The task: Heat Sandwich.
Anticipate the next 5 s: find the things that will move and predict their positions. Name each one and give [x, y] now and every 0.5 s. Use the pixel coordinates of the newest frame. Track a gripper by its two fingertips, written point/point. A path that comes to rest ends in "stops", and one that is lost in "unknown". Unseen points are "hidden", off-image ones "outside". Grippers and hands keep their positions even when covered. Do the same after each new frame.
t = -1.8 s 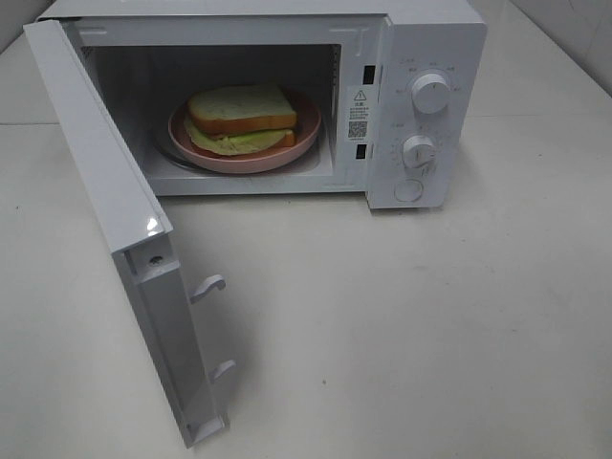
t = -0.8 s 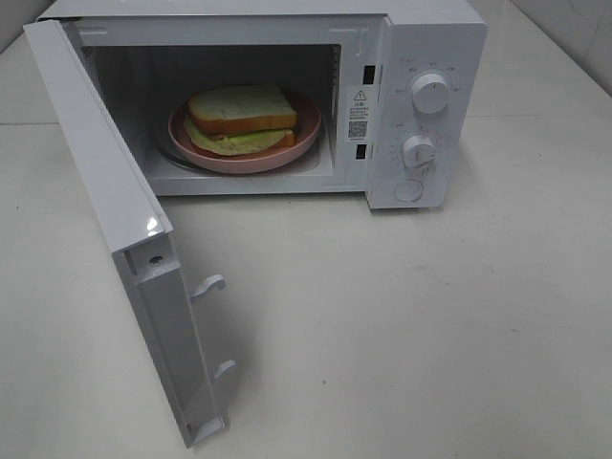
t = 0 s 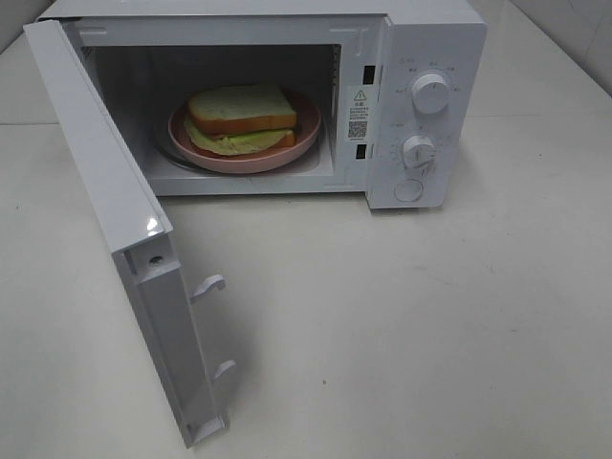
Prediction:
white microwave door: [122, 226] [122, 226] [122, 226] [122, 226] [122, 226] [122, 226] [122, 226] [122, 226] [122, 226] [122, 226] [156, 192]
left gripper: outside outside outside outside outside outside outside outside outside [0, 153]/[64, 151] [54, 134]/[120, 135]

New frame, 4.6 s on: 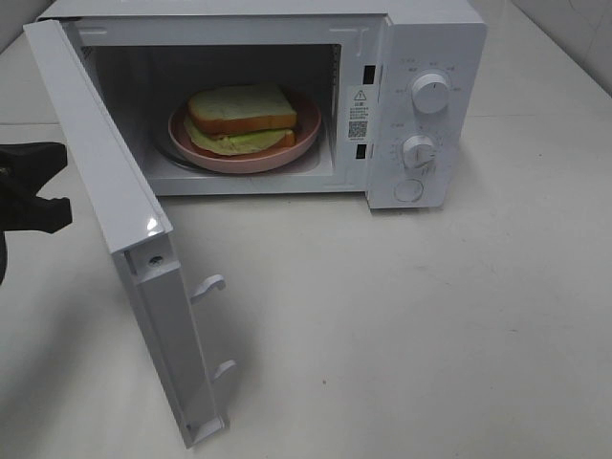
white microwave door: [122, 226] [165, 184] [208, 141] [218, 125] [218, 122] [219, 118] stops
left gripper: [0, 153]/[64, 151] [67, 129]/[134, 132] [135, 104]/[203, 112] [212, 85]/[274, 93] [265, 79]/[323, 87] [296, 74]/[350, 82] [303, 71]/[356, 79] [302, 69]/[356, 77] [299, 93]/[354, 102] [306, 156]/[368, 173] [250, 187]/[322, 212]

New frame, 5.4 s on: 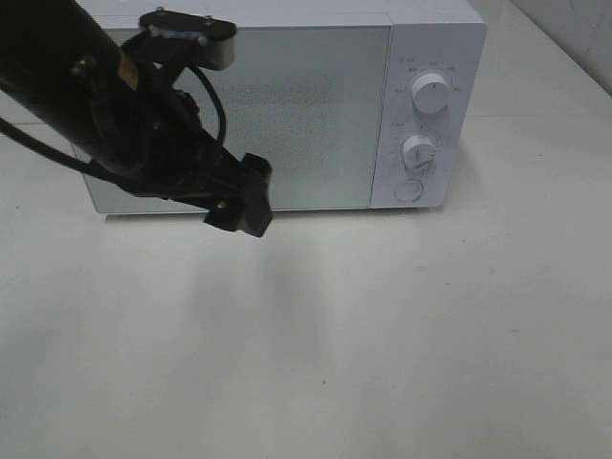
left gripper: [180, 199]/[260, 230] [11, 182]/[118, 198] outside outside outside outside outside outside outside outside outside

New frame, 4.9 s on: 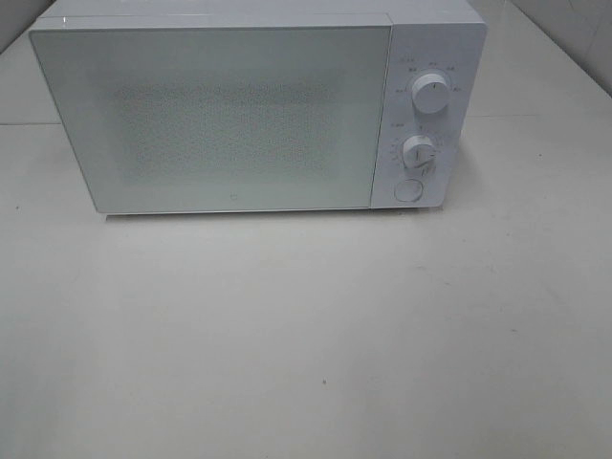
right gripper: outside outside outside outside outside outside outside [517, 115]/[605, 101] [476, 138]/[563, 129] [451, 173]/[537, 169] [444, 183]/[528, 182]

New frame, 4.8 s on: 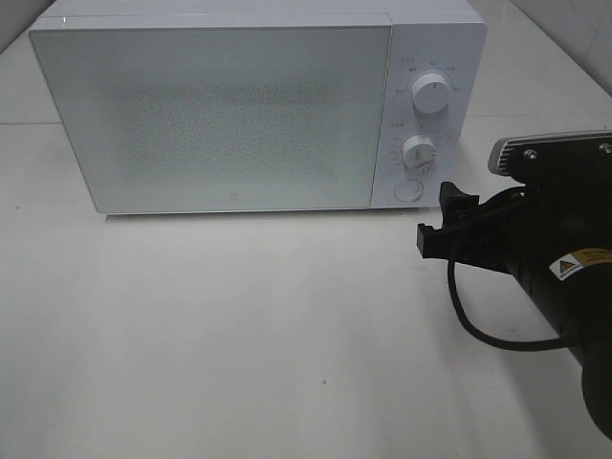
right gripper: [445, 188]/[531, 186] [443, 174]/[523, 174] [418, 166]/[490, 168] [396, 156]/[460, 158] [393, 149]/[450, 151] [394, 145]/[446, 148] [403, 148]/[436, 150] [403, 147]/[436, 152] [406, 142]/[433, 160] [414, 138]/[425, 164] [419, 136]/[419, 167]

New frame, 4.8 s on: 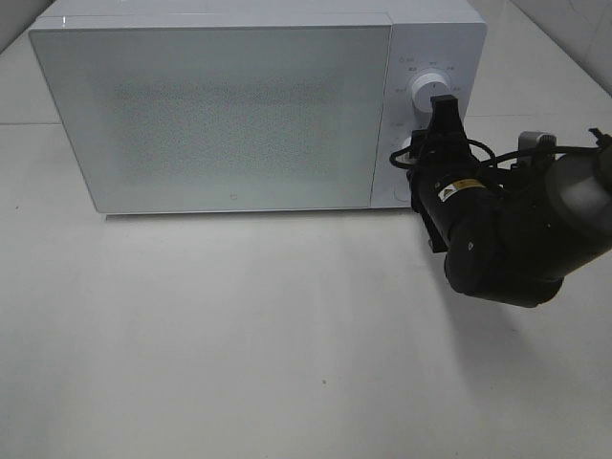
right gripper: [419, 136]/[420, 167] [420, 136]/[419, 167] [421, 136]/[418, 167] [419, 128]/[413, 178] [404, 127]/[407, 200] [375, 163]/[411, 219] [363, 206]/[433, 242] [420, 209]/[494, 245] [476, 211]/[555, 249] outside outside

